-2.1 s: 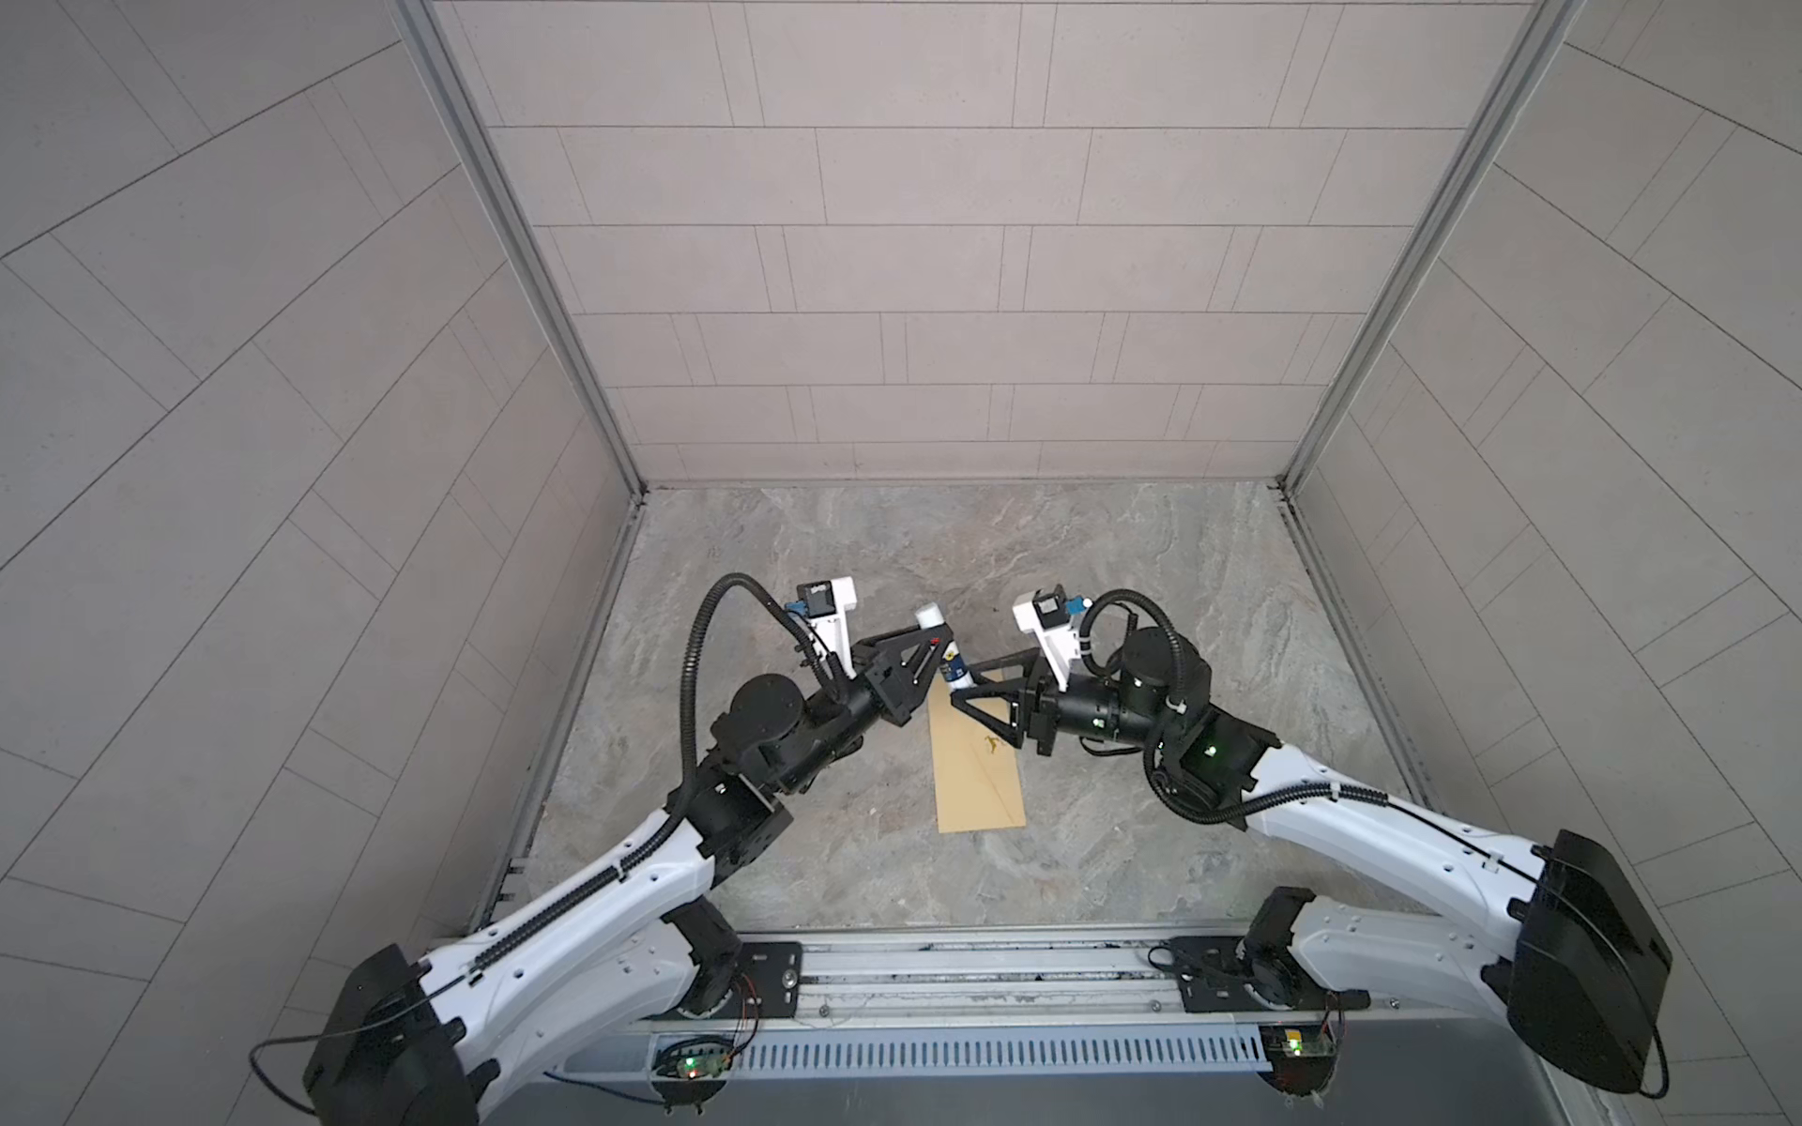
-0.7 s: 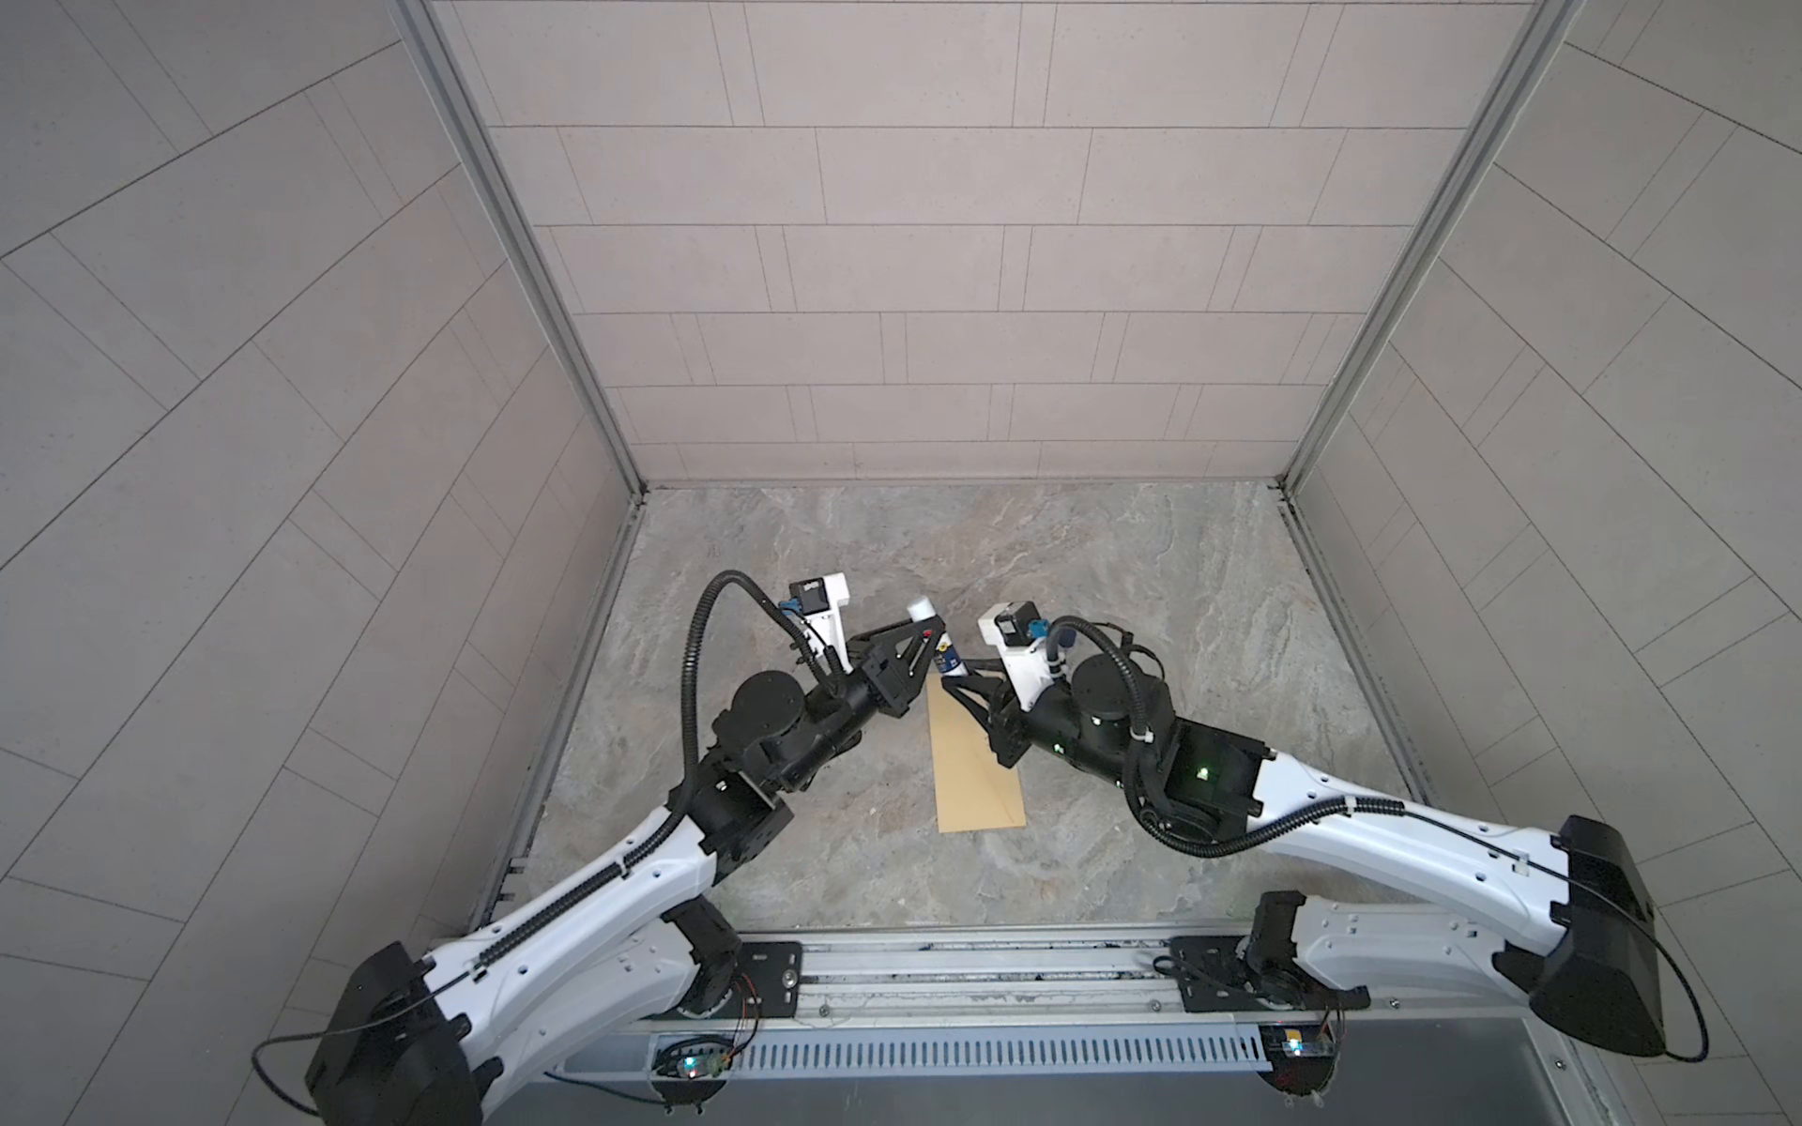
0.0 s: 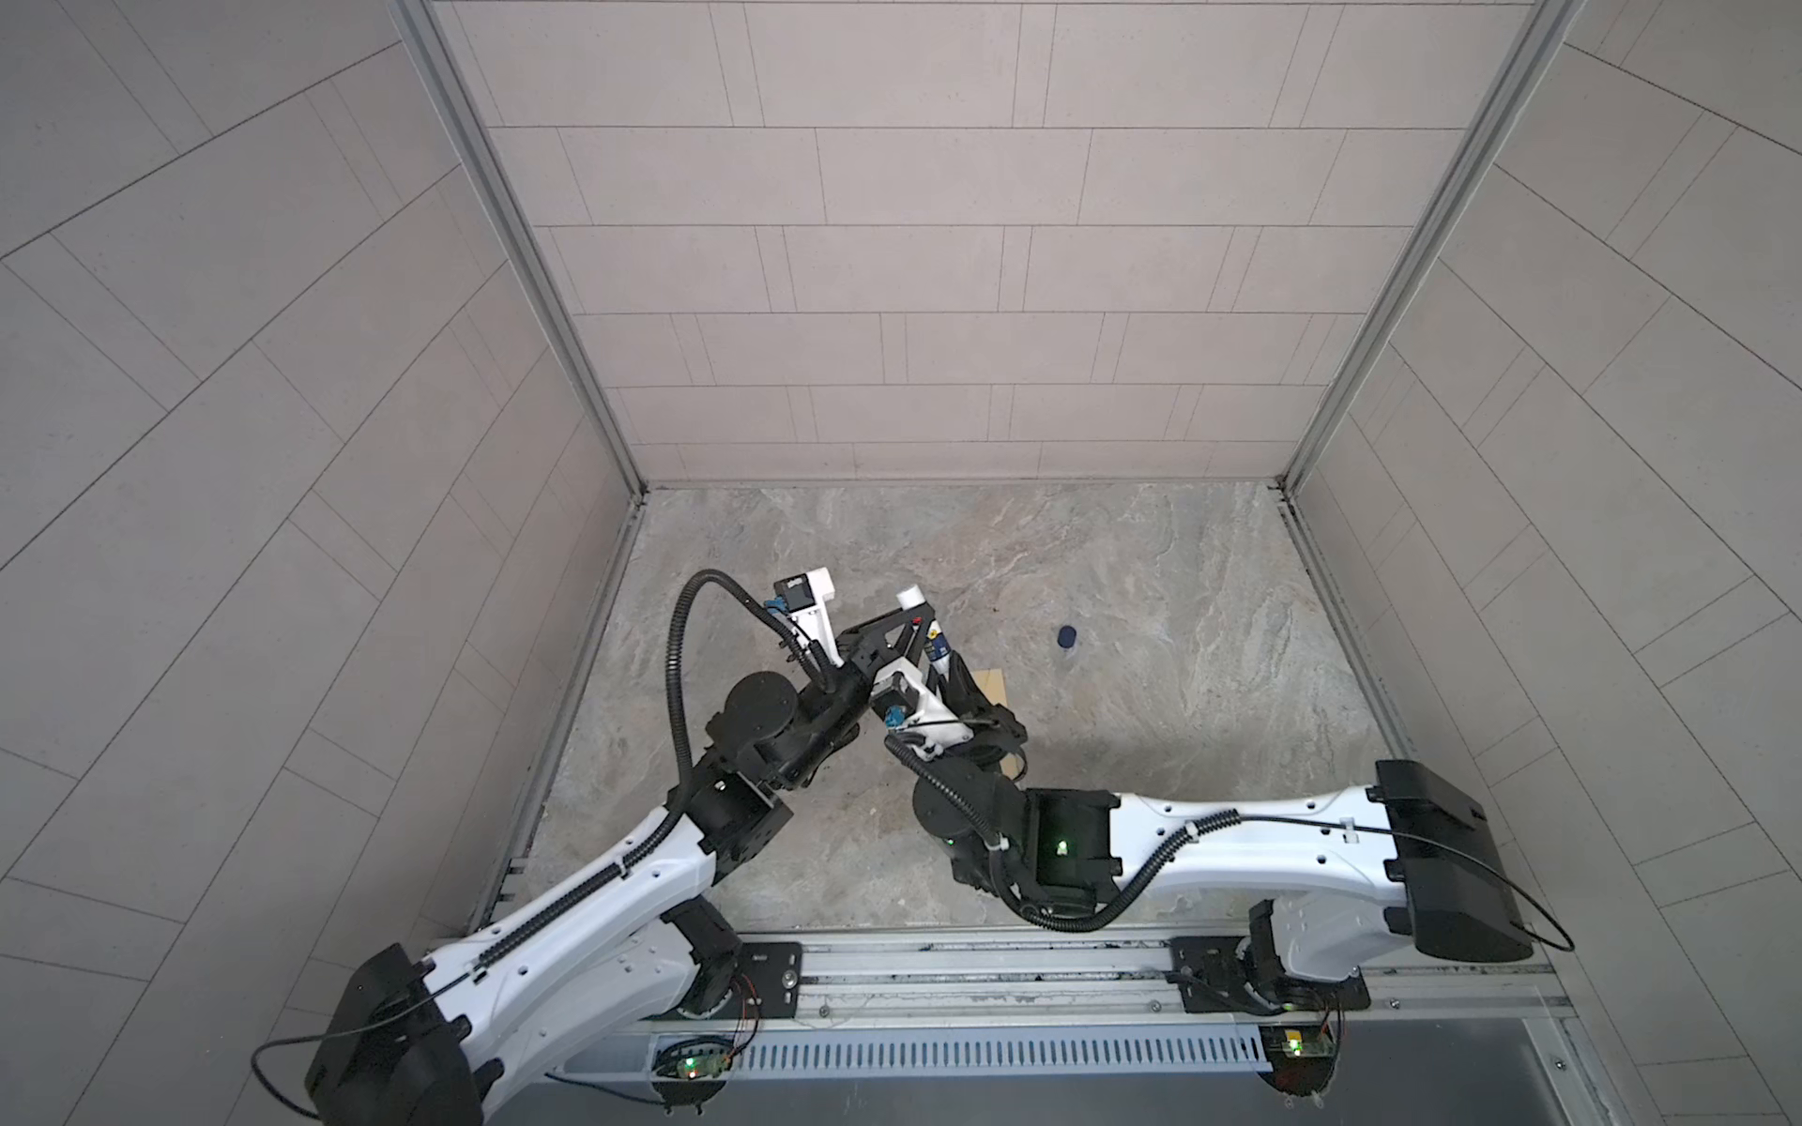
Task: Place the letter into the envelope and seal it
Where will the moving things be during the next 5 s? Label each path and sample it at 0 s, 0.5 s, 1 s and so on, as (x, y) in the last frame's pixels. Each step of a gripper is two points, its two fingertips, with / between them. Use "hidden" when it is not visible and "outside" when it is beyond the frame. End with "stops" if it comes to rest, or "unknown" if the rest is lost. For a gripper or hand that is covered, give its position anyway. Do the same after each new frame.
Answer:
glue stick: (926, 631) (935, 636) (938, 645) (938, 642) (938, 639) (930, 632) (924, 630) (929, 654) (940, 675) (946, 688) (948, 693)
left gripper: (921, 614)/(935, 619) (929, 622)/(940, 631) (932, 628)/(943, 636) (932, 625)/(943, 636) (932, 622)/(943, 631) (925, 615)/(936, 623) (920, 614)/(933, 622) (931, 643)/(940, 650) (935, 667)/(953, 682) (935, 682)/(959, 699) (937, 687)/(959, 704)
right gripper: (952, 656)/(932, 667) (957, 662)/(938, 676) (963, 659)/(938, 701) (963, 664)/(935, 693) (958, 670)/(937, 682) (952, 659)/(929, 673) (959, 654)/(932, 668) (996, 659)/(953, 697) (1012, 657)/(978, 720) (1012, 651)/(977, 709) (998, 638)/(961, 683)

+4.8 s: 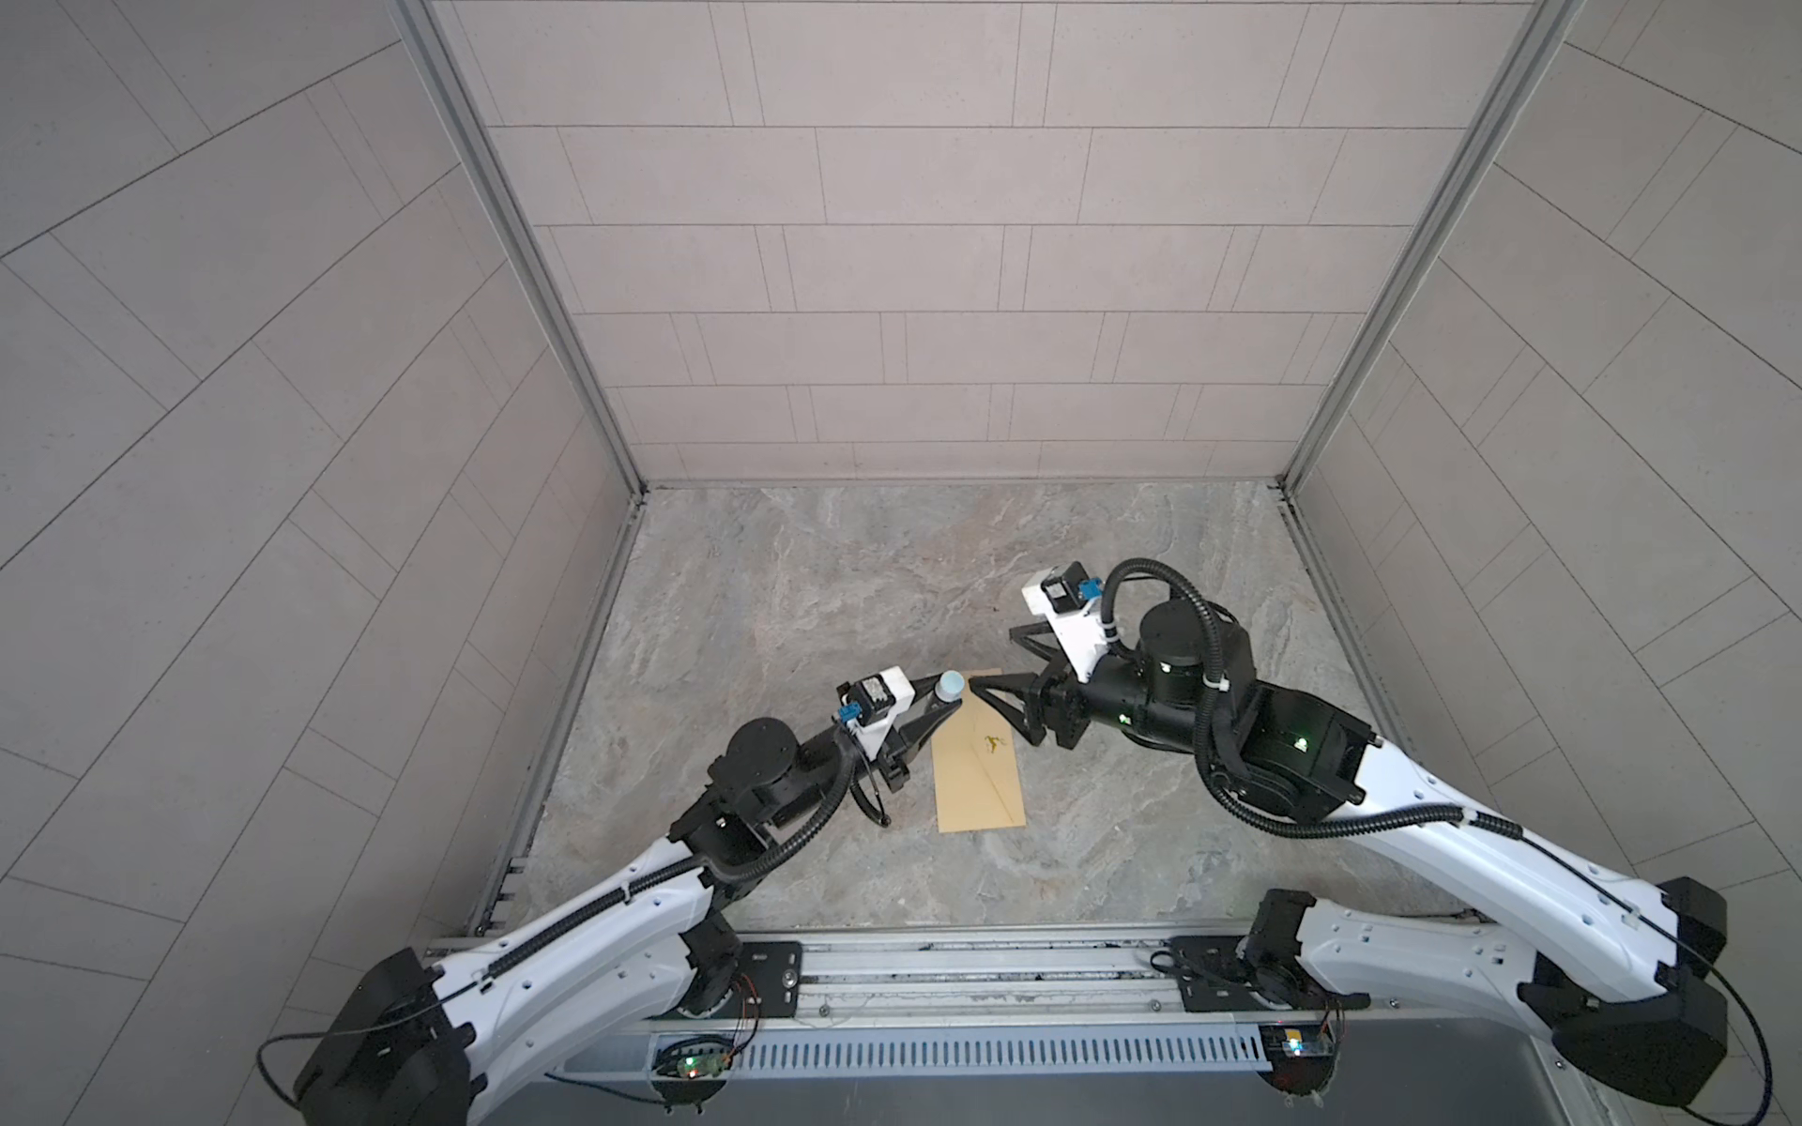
right gripper: (1011, 633)/(971, 684) (971, 647)/(940, 681) (957, 659)/(924, 681) (957, 660)/(927, 681) (958, 660)/(930, 680) (961, 654)/(937, 676) (971, 650)/(951, 668) (1014, 640)/(1005, 663) (1059, 624)/(1064, 661) stops

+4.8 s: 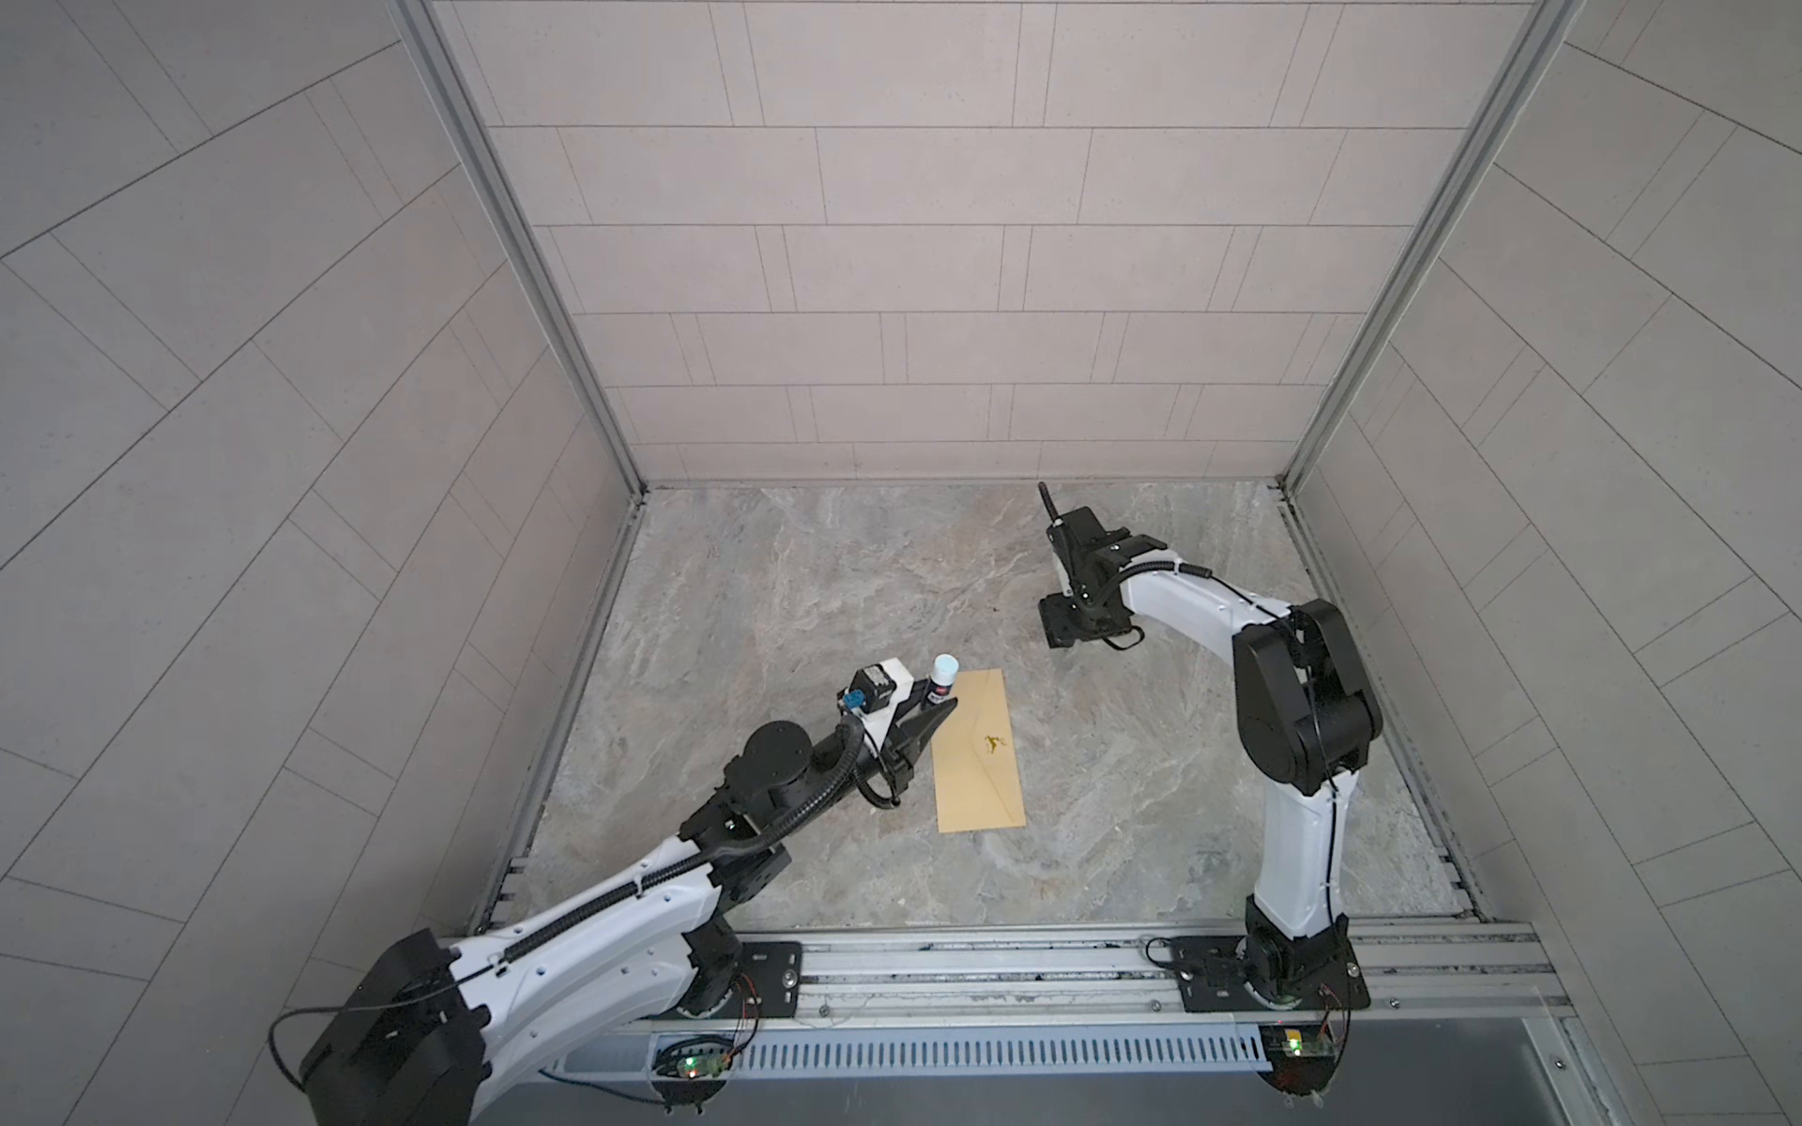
glue stick: (940, 678) (942, 679) (944, 680) (946, 681) (946, 681) (946, 681) (950, 693) (957, 713) (964, 734) stops
left gripper: (929, 684)/(957, 701) (931, 684)/(958, 701) (933, 684)/(959, 701) (935, 684)/(960, 701) (935, 684)/(960, 701) (935, 684)/(960, 701) (939, 694)/(964, 712) (946, 711)/(970, 730) (953, 728)/(976, 748) stops
right gripper: (1048, 622)/(1062, 647) (1050, 625)/(1064, 646) (1053, 628)/(1066, 645) (1056, 631)/(1067, 645) (1056, 631)/(1067, 645) (1056, 631)/(1067, 645) (1049, 641)/(1058, 655) (1038, 658)/(1043, 674) (1027, 675)/(1028, 692) (1014, 689)/(1016, 706) (1001, 702)/(1005, 719)

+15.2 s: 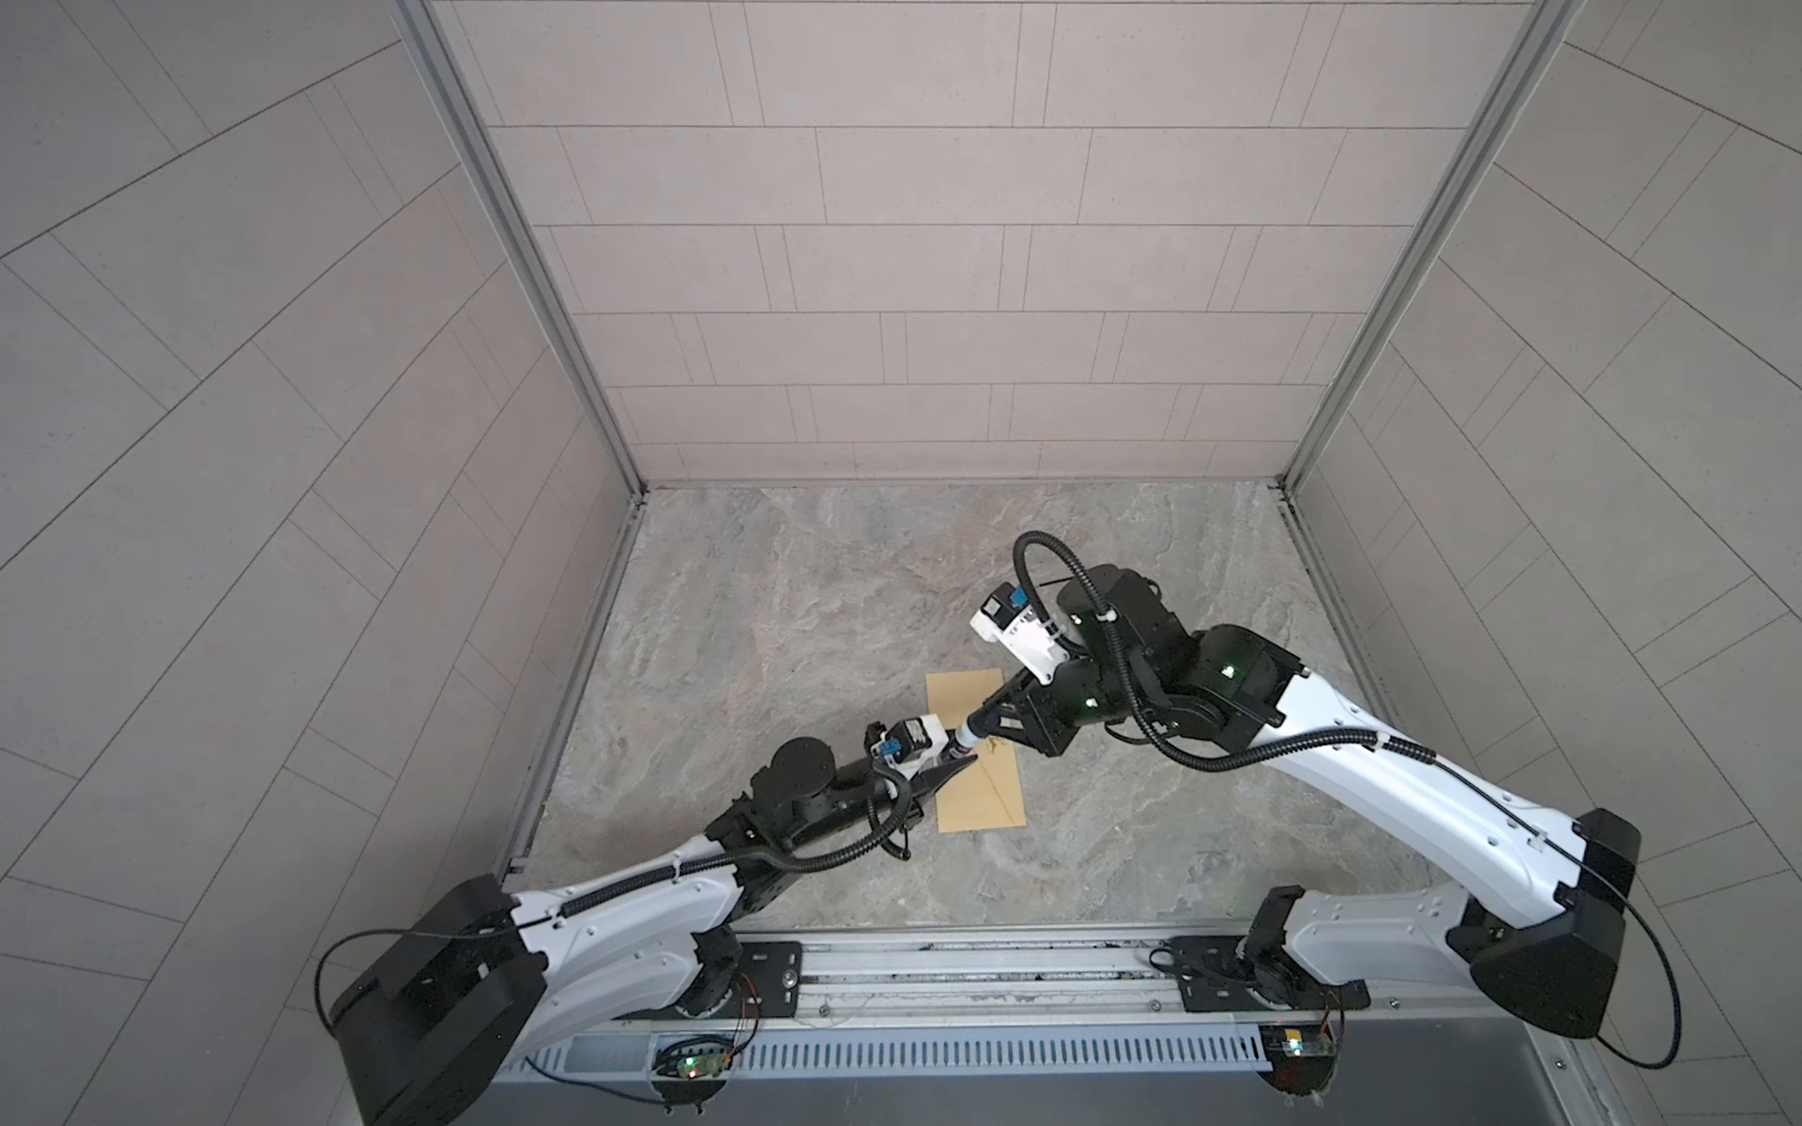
glue stick: (960, 746) (958, 749) (957, 752) (955, 754) (953, 758) (948, 763) (940, 771) (932, 780) (938, 763) (920, 696) (909, 656)
dark blue cap: (974, 723) (967, 730) (963, 738) (961, 740) (960, 744) (957, 749) (949, 757) (940, 768) (946, 749) (923, 675) (909, 631)
left gripper: (949, 738)/(974, 757) (947, 741)/(972, 761) (946, 743)/(971, 763) (946, 745)/(971, 765) (944, 749)/(970, 769) (938, 755)/(965, 775) (929, 763)/(955, 783) (921, 774)/(946, 794) (926, 757)/(952, 774) (909, 701)/(938, 711) (892, 691)/(920, 695)
right gripper: (969, 718)/(974, 735) (961, 725)/(969, 740) (955, 732)/(963, 746) (955, 734)/(963, 748) (955, 738)/(963, 752) (951, 744)/(960, 758) (943, 752)/(952, 766) (935, 763)/(943, 777) (938, 743)/(949, 757) (1001, 706)/(1035, 759) (1054, 681)/(1097, 758)

